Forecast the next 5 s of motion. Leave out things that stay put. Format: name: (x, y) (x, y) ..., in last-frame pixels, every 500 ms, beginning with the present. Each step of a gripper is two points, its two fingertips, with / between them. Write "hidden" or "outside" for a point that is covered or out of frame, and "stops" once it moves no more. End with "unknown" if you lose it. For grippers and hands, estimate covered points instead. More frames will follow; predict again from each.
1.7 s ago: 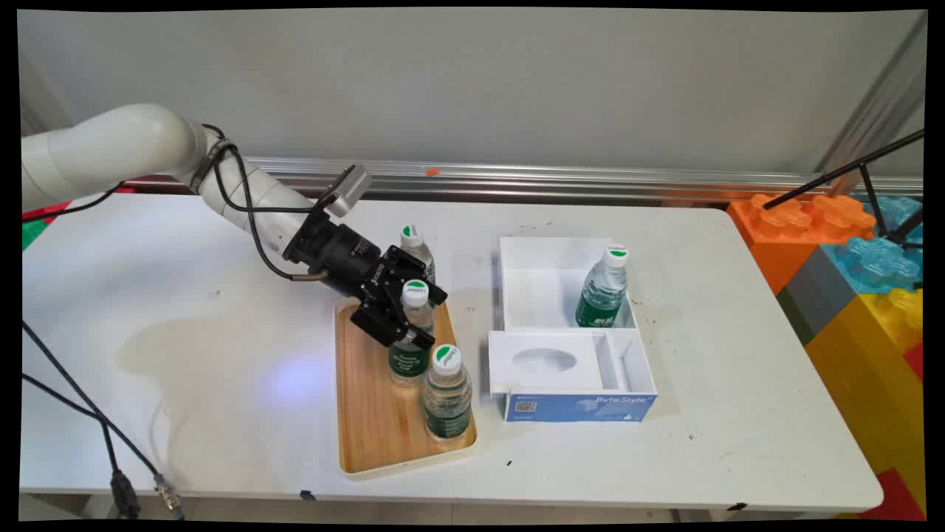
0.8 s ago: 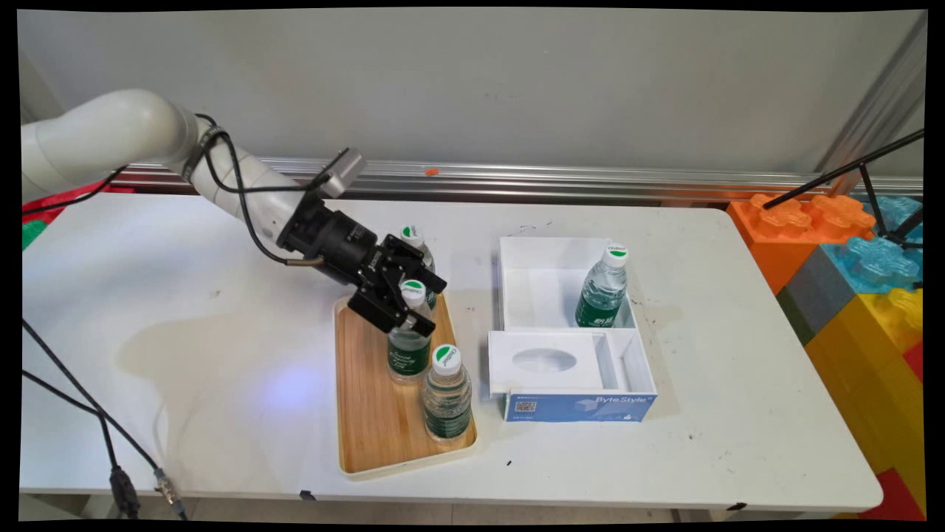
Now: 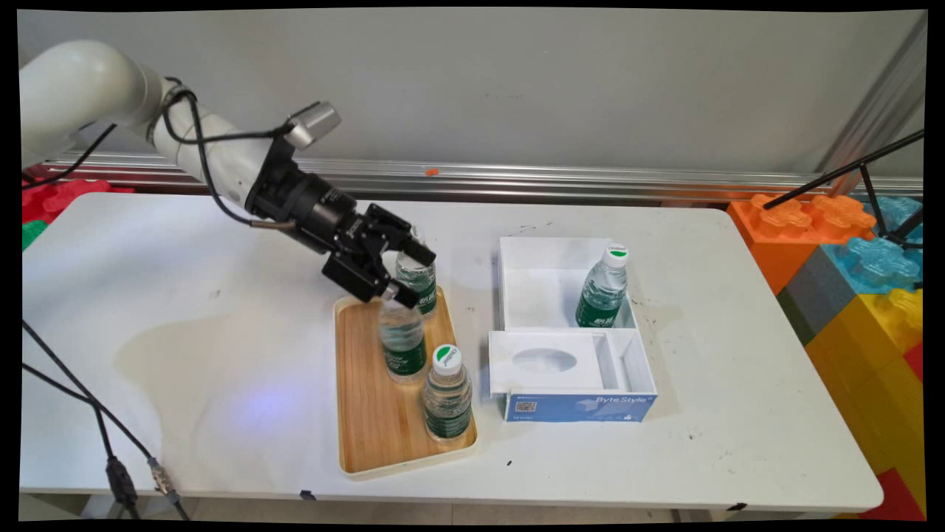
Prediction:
water bottle with green label: (602, 293) (602, 293) (602, 293) (602, 293) (602, 293) (602, 293) (602, 293) (603, 292) (604, 290) (603, 283) (605, 265)
black two-finger gripper: (415, 300)/(431, 259) (458, 263)/(467, 224) (508, 256)/(510, 219) (557, 252)/(552, 217) (582, 269)/(574, 233) (603, 281)/(593, 246) (610, 298)/(599, 262) (613, 307)/(598, 269) (613, 299)/(602, 273) (613, 290)/(603, 266) (616, 270)/(607, 248)

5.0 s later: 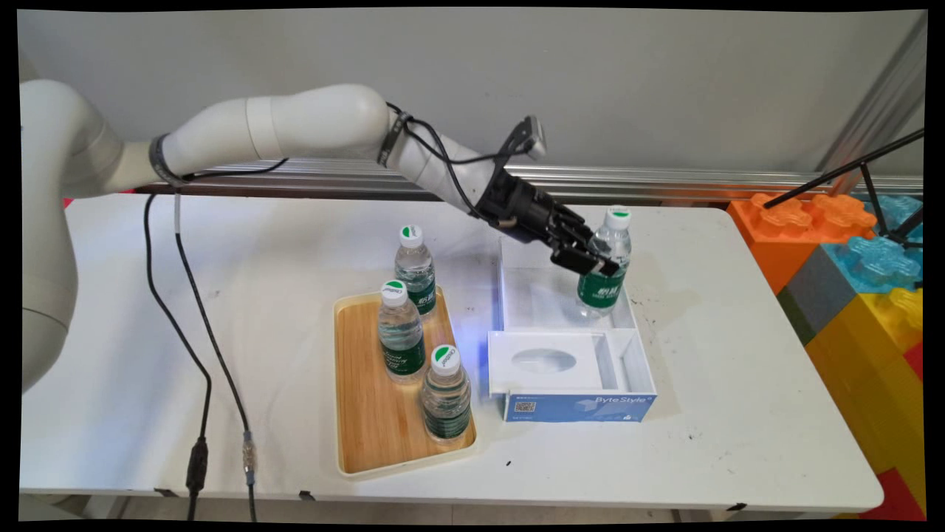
water bottle with green label: (605, 265) (604, 230) (581, 211) (556, 193) (526, 186) (488, 193) (452, 206) (424, 218) (398, 233) (384, 259) (369, 285)
black two-finger gripper: (616, 270)/(607, 248) (616, 236)/(607, 215) (591, 214)/(585, 194) (565, 194)/(561, 174) (531, 187)/(530, 164) (490, 193)/(491, 168) (450, 206)/(453, 177) (420, 218)/(426, 188) (392, 233)/(400, 200) (376, 261)/(386, 224) (360, 289)/(372, 249)

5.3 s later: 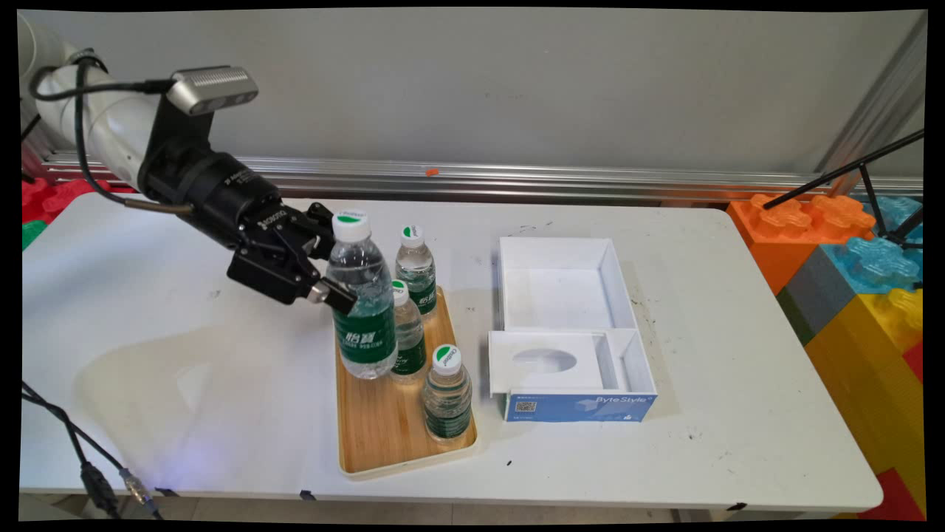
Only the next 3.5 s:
water bottle with green label: (362, 299) (355, 317) (359, 332) (363, 347) (368, 362) (369, 367) (370, 373) (371, 377)
black two-finger gripper: (351, 304)/(365, 262) (343, 327)/(356, 282) (348, 343)/(362, 295) (354, 358)/(368, 308) (360, 374)/(374, 321) (362, 379)/(375, 326) (363, 384)/(377, 332) (365, 389)/(378, 337)

